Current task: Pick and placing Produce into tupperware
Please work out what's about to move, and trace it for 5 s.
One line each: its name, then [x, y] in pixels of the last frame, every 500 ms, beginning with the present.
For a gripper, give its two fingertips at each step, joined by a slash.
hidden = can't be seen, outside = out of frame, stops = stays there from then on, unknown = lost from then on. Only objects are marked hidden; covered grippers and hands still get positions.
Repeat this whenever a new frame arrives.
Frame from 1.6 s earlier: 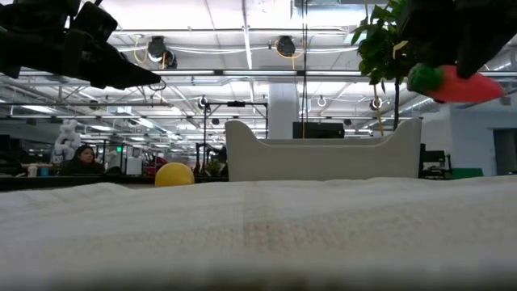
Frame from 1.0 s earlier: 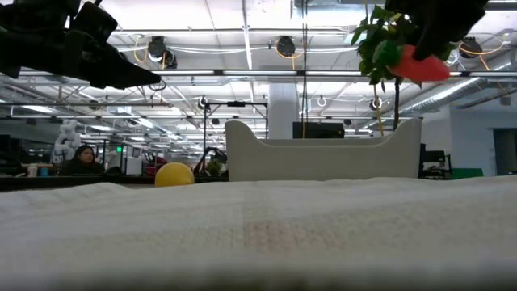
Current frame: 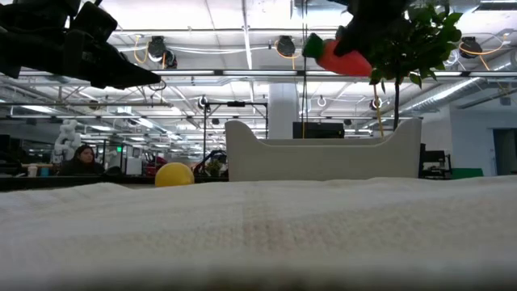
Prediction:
orange toy carrot: [338, 56] [329, 82] [323, 108] [326, 134] [330, 148] [334, 146] [330, 144] [326, 143] [322, 138] [319, 135] [319, 134]
robot's right gripper: [336, 57]/[329, 69] [333, 99]/[325, 107] [322, 114]/[315, 121] [323, 139]/[318, 145] [327, 154]/[322, 157] [337, 157]/[323, 155] [327, 150]/[314, 148] [328, 150]/[318, 152] [318, 142]/[311, 146] stops

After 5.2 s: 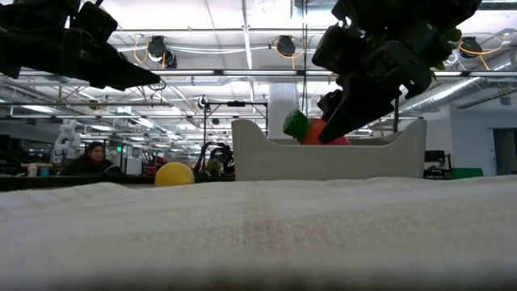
orange toy carrot: [319, 134] [324, 136] [325, 137] [324, 138] [323, 139] [323, 139] [323, 139] [323, 138] [323, 138] [324, 147] hidden

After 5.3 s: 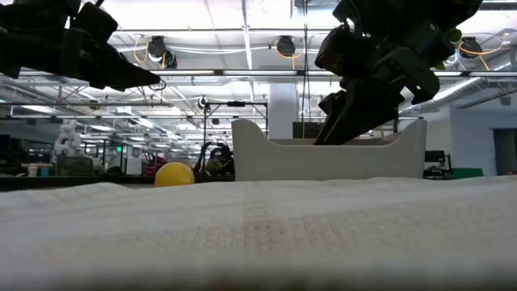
robot's right gripper: [323, 146]/[316, 148] [321, 136]/[321, 136] [330, 107]/[330, 107] [301, 42]/[301, 42] [306, 87]/[306, 87] [313, 118]/[313, 118] [320, 136]/[320, 139] [321, 142]/[324, 149] [322, 167]/[328, 171] [320, 169]/[326, 171] [329, 185]/[334, 185]

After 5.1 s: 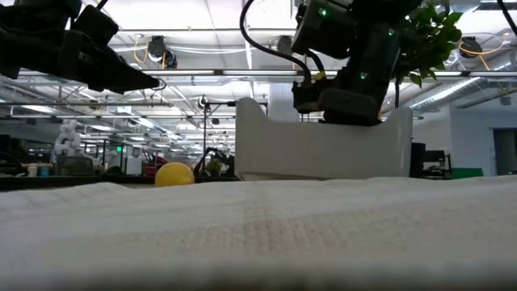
orange toy carrot: hidden hidden hidden [288, 145] [293, 102] [299, 58] [304, 68] [322, 100] [314, 118] [313, 139] [319, 146]
light grey plastic bin: [324, 145] [322, 144] [322, 146] [322, 155] stops
robot's right gripper: [328, 185]/[333, 185] [324, 184]/[326, 184] [315, 178]/[317, 179] [306, 165]/[307, 166] [310, 147]/[310, 145] [318, 72]/[316, 75] [327, 84]/[321, 85] [345, 114]/[340, 114] [337, 126]/[334, 125] [332, 150]/[331, 149] [339, 156]/[339, 154]

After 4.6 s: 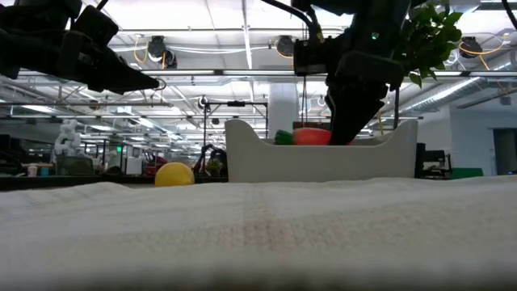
robot's right gripper: [332, 152]/[332, 151] [341, 156]/[340, 154] [348, 166]/[347, 164] [340, 171]/[338, 169] [342, 172]/[340, 173] [339, 179]/[338, 179] [341, 193]/[339, 192] [338, 193]/[336, 192] [338, 193]/[336, 192] [335, 193]/[333, 192] [328, 173]/[327, 174]

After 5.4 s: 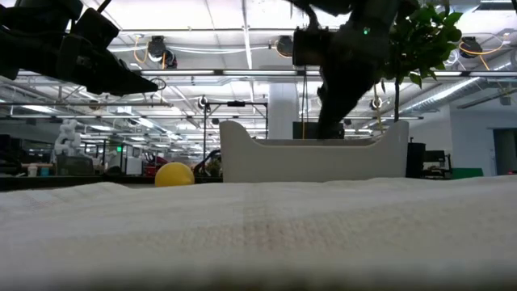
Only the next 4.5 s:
robot's left gripper: [159, 88]/[158, 87] [159, 88]/[158, 87] [159, 89]/[158, 89] [159, 89]/[158, 88] [159, 89]/[158, 88] [159, 89]/[158, 88] [159, 88]/[158, 88] [156, 87]/[155, 87] [162, 60]/[159, 59] [190, 88]/[187, 89]
robot's right gripper: [321, 135]/[320, 139] [308, 83]/[308, 83] [304, 34]/[304, 34] outside outside [391, 31]/[391, 31] [390, 42]/[390, 42] [391, 60]/[391, 60] stops

